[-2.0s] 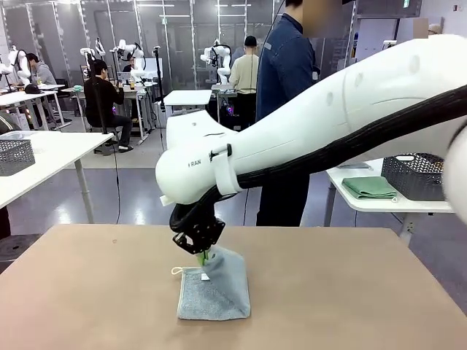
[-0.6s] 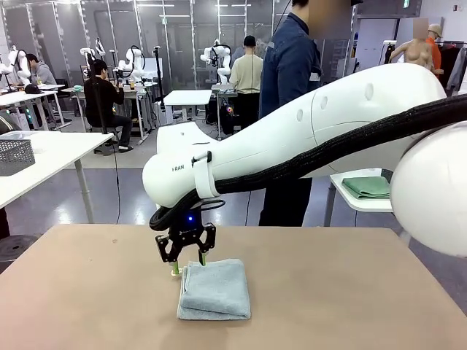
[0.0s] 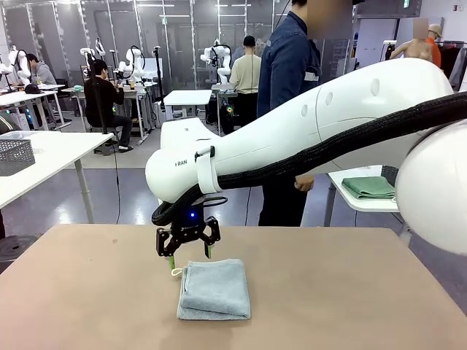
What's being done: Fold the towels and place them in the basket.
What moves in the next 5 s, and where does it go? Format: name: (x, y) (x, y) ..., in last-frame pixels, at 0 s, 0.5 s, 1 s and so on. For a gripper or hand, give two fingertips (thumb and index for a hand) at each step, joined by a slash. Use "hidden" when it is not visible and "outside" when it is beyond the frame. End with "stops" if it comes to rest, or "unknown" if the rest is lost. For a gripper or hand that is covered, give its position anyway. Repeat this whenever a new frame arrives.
light blue towel: (215, 290) (215, 290) (215, 290) (215, 290) (215, 290) (215, 290) (215, 290) (215, 290) (207, 291) (199, 292) (196, 293)
hand on the left: (311, 187)/(306, 191) (309, 190)/(304, 195) (303, 201)/(298, 206) (340, 163)/(336, 171) outside outside outside outside outside (315, 193)/(312, 198) (319, 194)/(314, 201)
robot's right gripper: (207, 257)/(172, 266) (206, 257)/(172, 266) (206, 257)/(172, 266) (216, 250)/(179, 254) (267, 270)/(233, 259) (267, 288)/(242, 273) (255, 293)/(232, 276) (248, 296)/(227, 277) (225, 289)/(224, 288) (223, 295)/(218, 290) (220, 300)/(218, 299)

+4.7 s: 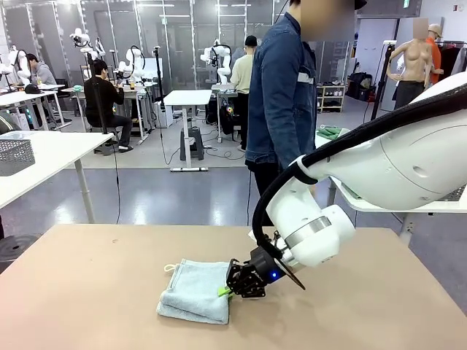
light blue towel: (196, 292) (195, 293) (207, 292) (264, 285) (325, 282) (369, 279) (379, 279) stops
green towel: (331, 133) (331, 133) (331, 133) (331, 133) (331, 133) (331, 133) (338, 117) (322, 120) (262, 157) (226, 174) (225, 187)
hand on the left: (315, 193)/(312, 198) (321, 195)/(315, 202) (325, 196)/(317, 204) (314, 209)/(305, 214) (313, 189)/(306, 194) (304, 174)/(298, 179) (305, 164)/(299, 170) (304, 141)/(301, 148) (256, 133)/(256, 140) (209, 148)/(208, 156) (217, 144)/(219, 155)
hand on the right: outside outside outside outside outside (324, 129)/(329, 125) (332, 111)/(338, 109) (321, 98)/(324, 98) (271, 123)/(272, 129) (233, 138)/(235, 144) (217, 139)/(219, 146)
robot's right gripper: (221, 297)/(219, 295) (220, 299)/(219, 298) (221, 299)/(220, 297) (284, 289)/(283, 288) (349, 285)/(347, 284) (396, 276)/(394, 276) (414, 275)/(397, 269) (423, 255)/(398, 249) (420, 250)/(392, 245) stops

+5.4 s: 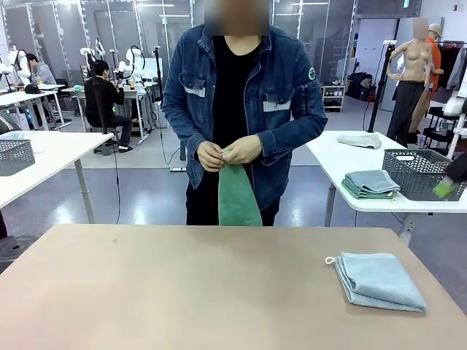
green towel: (237, 199) (225, 197) (197, 248) (191, 289) (200, 290) stops
hand on the left: (222, 152)/(224, 161) (188, 183)/(189, 190) (151, 198)/(149, 208) (157, 231)/(154, 240) (171, 238)/(168, 248) (179, 221)/(176, 228) (204, 219)/(200, 226) (239, 215)/(233, 221) (281, 197)/(274, 203) (303, 189)/(294, 195) outside
hand on the right: (224, 150)/(223, 157) (242, 165)/(244, 172) (260, 203)/(259, 214) (257, 233)/(256, 244) (258, 236)/(259, 249) (292, 204)/(301, 212) (287, 187)/(293, 192) (278, 179)/(280, 184) outside outside outside
robot's left gripper: outside outside outside outside outside outside outside outside (3, 260)/(13, 222) (33, 296)/(39, 258) (38, 294)/(46, 255)
robot's right gripper: (461, 197)/(433, 198) outside/(462, 105) outside outside outside outside outside outside/(459, 96) (340, 174)/(351, 212) (328, 212)/(338, 248) (322, 213)/(333, 250)

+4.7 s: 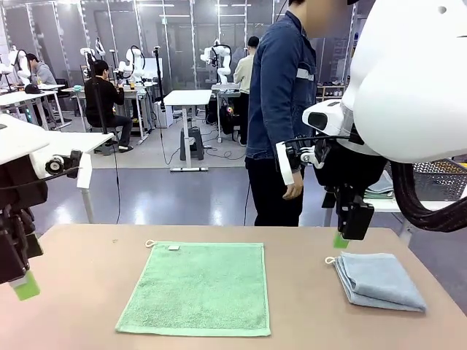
beige towel: hidden hidden (341, 135) (339, 142) (362, 127) (366, 138) (355, 157) (350, 158) stops
hand on the left: (300, 192)/(291, 198) outside (356, 137)/(352, 144) (355, 136)/(349, 145) (382, 111)/(379, 118) (375, 126)/(373, 134) (356, 154)/(353, 163) (361, 154)/(357, 163) (367, 154)/(363, 163) (373, 158)/(369, 166) (371, 162)/(368, 169)
hand on the right: outside outside (336, 100)/(341, 98) (337, 111)/(341, 109) (356, 97)/(361, 94) outside outside outside (345, 133)/(350, 133) outside outside
robot's left gripper: (32, 294)/(39, 256) (56, 297)/(69, 256) (92, 321)/(106, 284) (109, 338)/(122, 305) (108, 338)/(121, 306) (111, 340)/(130, 307) (112, 344)/(131, 312) (119, 347)/(136, 314) (123, 345)/(136, 321) (128, 341)/(136, 326) (131, 337)/(131, 337)
robot's right gripper: (328, 209)/(338, 246) (302, 231)/(315, 268) (267, 275)/(280, 311) (255, 303)/(268, 338) (254, 303)/(267, 338) (259, 308)/(267, 344) (257, 323)/outside (259, 325)/outside (259, 328)/outside (260, 328)/(261, 346) (261, 333)/(261, 335)

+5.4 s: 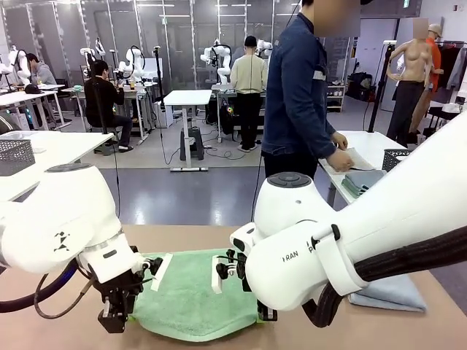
green towel: (196, 295) (193, 292) (190, 288) (196, 278) (199, 271) stops
beige towel: (348, 160) (350, 158) (351, 151) hidden hidden hidden hidden hidden (381, 171) (379, 175) (377, 178)
hand on the left: (352, 162)/(350, 168) outside outside outside outside outside outside outside (396, 176)/(385, 179) (391, 180)/(382, 185) (387, 184)/(379, 192)
hand on the right: (339, 147)/(344, 149) (341, 148)/(347, 149) (344, 130)/(352, 131) outside outside outside outside outside outside outside outside
robot's left gripper: (134, 325)/(134, 325) (132, 317)/(132, 317) (134, 318)/(134, 318) (143, 270)/(143, 270) (154, 257)/(154, 257) (146, 261)/(146, 261) (144, 260)/(144, 260) (143, 262)/(143, 255) (143, 261)/(144, 249) (138, 252)/(138, 234) (120, 265)/(113, 249)
robot's right gripper: (261, 323)/(261, 324) (256, 303)/(256, 305) (255, 299)/(255, 300) (254, 241)/(254, 242) (242, 242)/(242, 243) (244, 238)/(244, 239) (245, 240)/(244, 241) (246, 233)/(242, 245) (244, 227)/(239, 242) (247, 213)/(238, 234) (274, 226)/(249, 241)

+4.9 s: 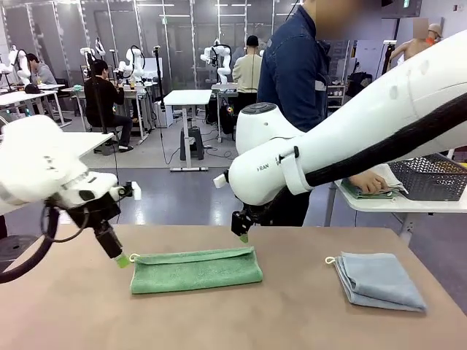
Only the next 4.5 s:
stack of folded towels: (371, 184) (371, 184) (371, 184) (371, 184) (371, 184) (371, 184) (371, 184) hidden hidden (360, 173)
robot's left gripper: (127, 264)/(122, 247) (101, 267)/(88, 249) (106, 269)/(94, 253) (60, 218)/(50, 198) outside outside stops
robot's right gripper: (267, 223)/(244, 239) (285, 239)/(256, 253) (283, 236)/(254, 249) (280, 257)/(250, 257) (274, 264)/(244, 262) (272, 269)/(242, 266) (260, 272)/(252, 271) (256, 271)/(255, 271) (254, 271)/(252, 271) (255, 264)/(254, 263)

